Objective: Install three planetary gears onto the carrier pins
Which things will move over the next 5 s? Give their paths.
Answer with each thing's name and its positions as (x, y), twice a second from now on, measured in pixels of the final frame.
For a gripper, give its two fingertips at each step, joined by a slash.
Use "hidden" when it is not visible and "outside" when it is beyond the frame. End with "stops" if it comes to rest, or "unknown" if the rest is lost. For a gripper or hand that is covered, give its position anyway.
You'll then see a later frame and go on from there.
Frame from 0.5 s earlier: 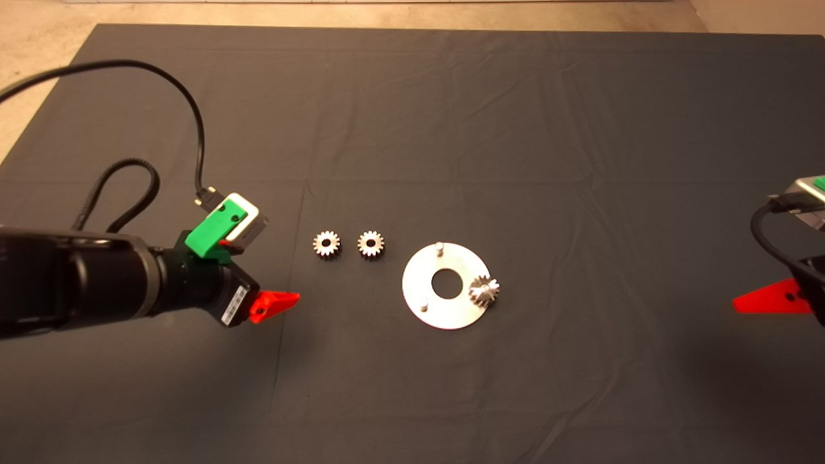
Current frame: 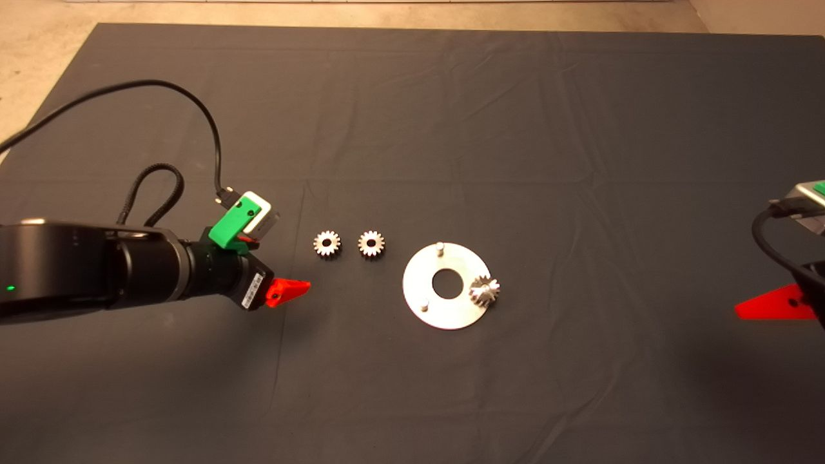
robot's left gripper: (261, 250)/(304, 283) (291, 243)/(332, 276) (304, 242)/(344, 274) (317, 239)/(354, 271) (317, 236)/(351, 265) (319, 243)/(347, 268) (319, 243)/(344, 266) (321, 244)/(342, 263) (322, 244)/(340, 259) stops

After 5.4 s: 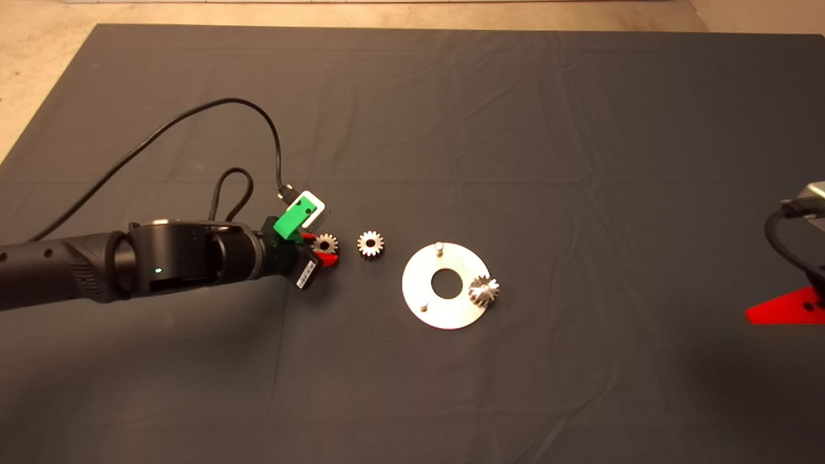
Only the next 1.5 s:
small silver gear: (325, 246) (312, 268) (326, 308) (383, 330)
robot's left gripper: (317, 246)/(328, 255) (305, 275)/(315, 286) (318, 308)/(329, 324) (380, 322)/(390, 340)

